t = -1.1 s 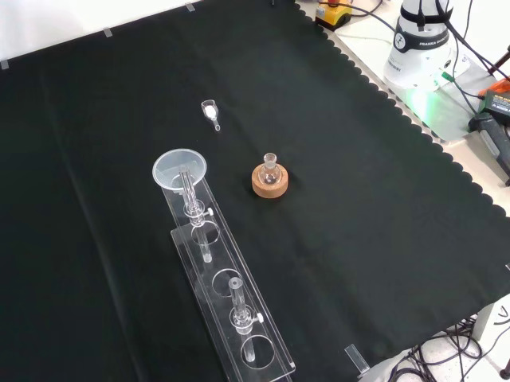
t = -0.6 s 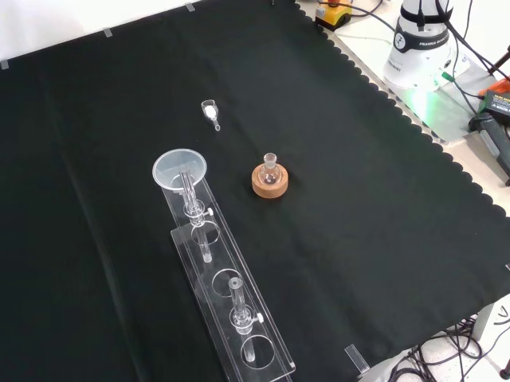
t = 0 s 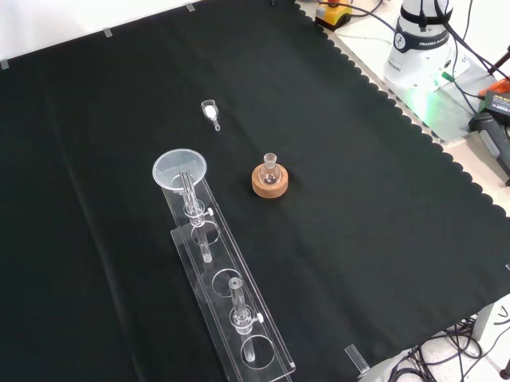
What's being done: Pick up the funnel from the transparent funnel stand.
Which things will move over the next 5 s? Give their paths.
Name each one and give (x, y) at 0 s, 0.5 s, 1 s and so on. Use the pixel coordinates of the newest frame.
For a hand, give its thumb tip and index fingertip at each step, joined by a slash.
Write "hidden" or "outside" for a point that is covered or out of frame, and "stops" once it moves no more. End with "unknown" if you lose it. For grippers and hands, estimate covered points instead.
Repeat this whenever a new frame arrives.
white five-fingered robot hand: outside outside outside (206, 43)/(130, 11) (200, 107)/(115, 85) (195, 158)/(106, 145) (198, 155)/(118, 148) (202, 152)/(130, 152) (202, 146)/(128, 146) (208, 150)/(130, 152) (212, 166)/(133, 170)

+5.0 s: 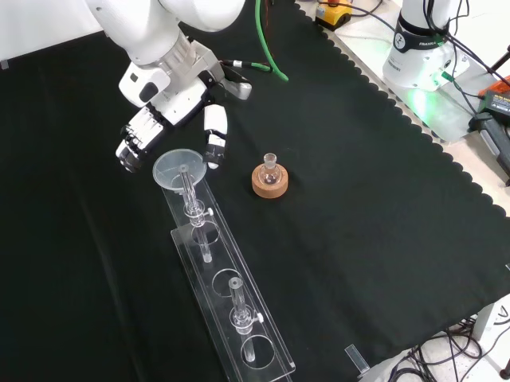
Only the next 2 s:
translucent plastic funnel: (180, 173) (180, 173) (180, 173) (186, 170) (184, 160)
white five-fingered robot hand: (212, 166)/(133, 170) (216, 182)/(136, 185) (223, 195)/(145, 193) (218, 198)/(155, 189) (208, 186)/(149, 164)

